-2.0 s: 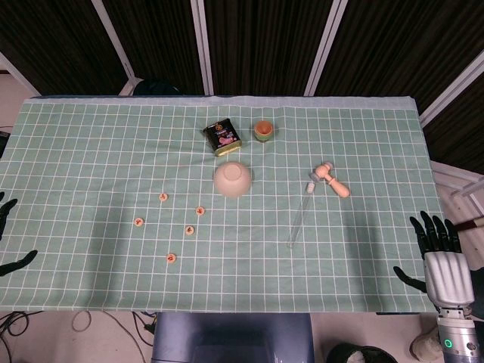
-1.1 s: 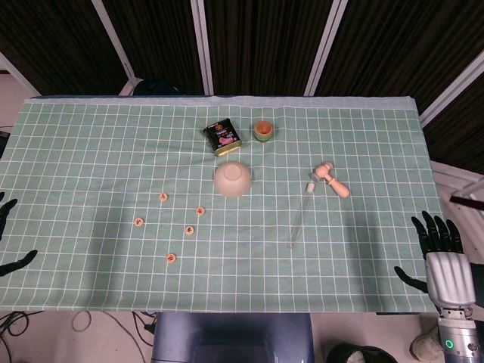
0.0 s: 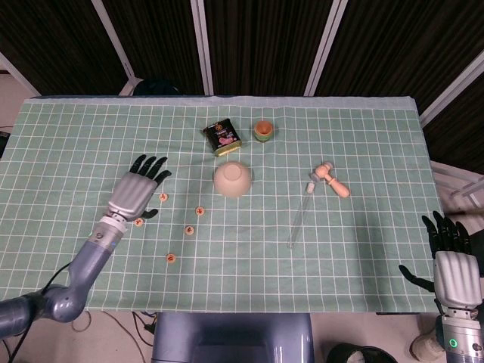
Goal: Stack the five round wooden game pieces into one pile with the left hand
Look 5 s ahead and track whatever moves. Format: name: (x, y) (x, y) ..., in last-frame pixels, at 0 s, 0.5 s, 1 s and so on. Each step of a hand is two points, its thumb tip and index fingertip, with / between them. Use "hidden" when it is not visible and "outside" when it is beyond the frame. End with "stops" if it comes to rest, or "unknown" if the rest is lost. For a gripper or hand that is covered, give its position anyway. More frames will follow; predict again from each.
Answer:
round wooden game piece: (200, 210) (200, 210) (200, 210) (200, 210) (200, 210) (200, 210) (192, 214) (191, 223) (189, 227) stops
left robot hand: (157, 211)/(170, 173) (189, 212)/(201, 187) (193, 216)/(203, 196) (195, 216)/(205, 201) (197, 215)/(204, 204) (197, 215)/(203, 205) (188, 219)/(196, 209) (187, 228)/(195, 217) (185, 231)/(194, 220) stops
right robot hand: (400, 266)/(423, 216) (403, 265)/(430, 216) (405, 264)/(433, 215) stops

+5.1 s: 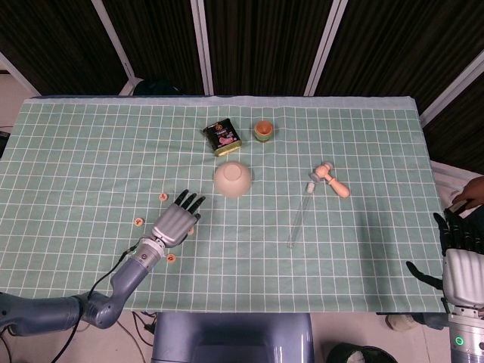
round wooden game piece: (171, 258) (171, 258) (171, 258) (171, 258) (171, 258) (171, 258) (171, 258) (172, 259) (175, 248) (190, 224) (192, 224)
left robot hand: (186, 234)/(196, 222) (185, 234)/(195, 221) (176, 242)/(188, 226) (166, 256)/(178, 239) (162, 264)/(174, 249) (166, 264)/(177, 251) (168, 263)/(177, 252) (168, 263)/(178, 252) (171, 253)/(180, 242) (186, 230)/(195, 218) (188, 229)/(197, 217)

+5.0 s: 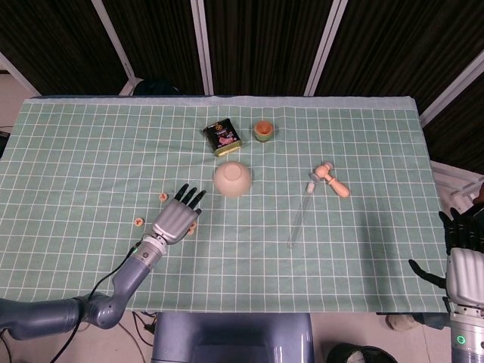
left robot hand: (188, 229)/(197, 217) (186, 230)/(194, 219) (185, 231)/(194, 219) (185, 232)/(195, 220) (182, 231)/(193, 216) (160, 220)/(168, 203) (142, 220)/(149, 202) (133, 226)/(140, 208) (134, 229)/(141, 212) stops

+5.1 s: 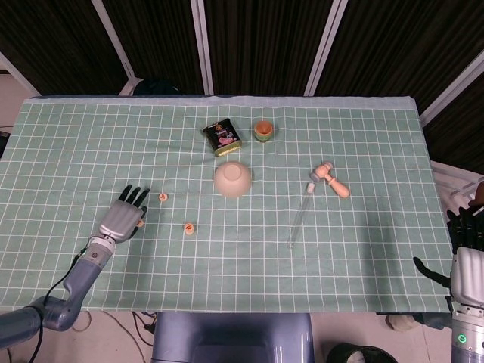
round wooden game piece: (139, 222) (145, 221) (162, 220) (178, 222) (185, 225) (187, 225) stops
left robot hand: (137, 228)/(143, 216) (142, 226)/(148, 215) (158, 225)/(166, 214) (175, 227)/(183, 215) (181, 230)/(190, 217) (184, 230)/(193, 218) (185, 230)/(194, 219) (185, 231)/(197, 218) (181, 228)/(194, 211) (154, 200)/(162, 180) (152, 199)/(159, 179)

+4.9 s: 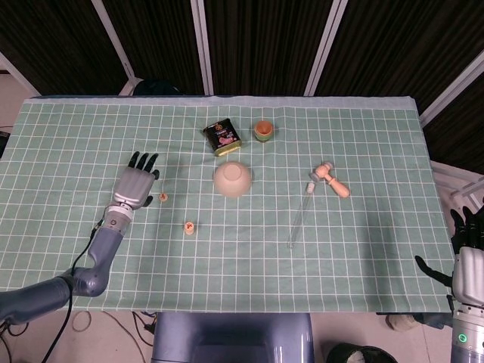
round wooden game piece: (163, 197) (163, 197) (163, 197) (163, 197) (163, 197) (175, 205) (182, 217) hidden hidden hidden hidden
left robot hand: (151, 197)/(157, 178) (157, 203)/(164, 185) (161, 203)/(168, 189) (162, 203)/(167, 191) (162, 203)/(168, 191) (173, 211)/(180, 198) (181, 224)/(190, 211) (186, 227)/(195, 216) (186, 228)/(196, 216) (186, 228)/(198, 216) (179, 225)/(192, 205)

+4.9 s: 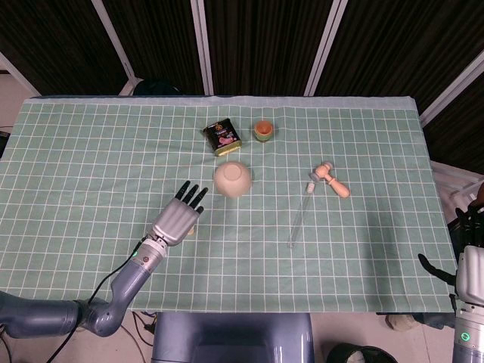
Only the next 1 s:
left robot hand: (188, 228)/(201, 210) (147, 213)/(157, 184) (80, 228)/(78, 183)
right robot hand: (419, 255)/(457, 209) (416, 255)/(451, 208) (395, 269)/(410, 217)

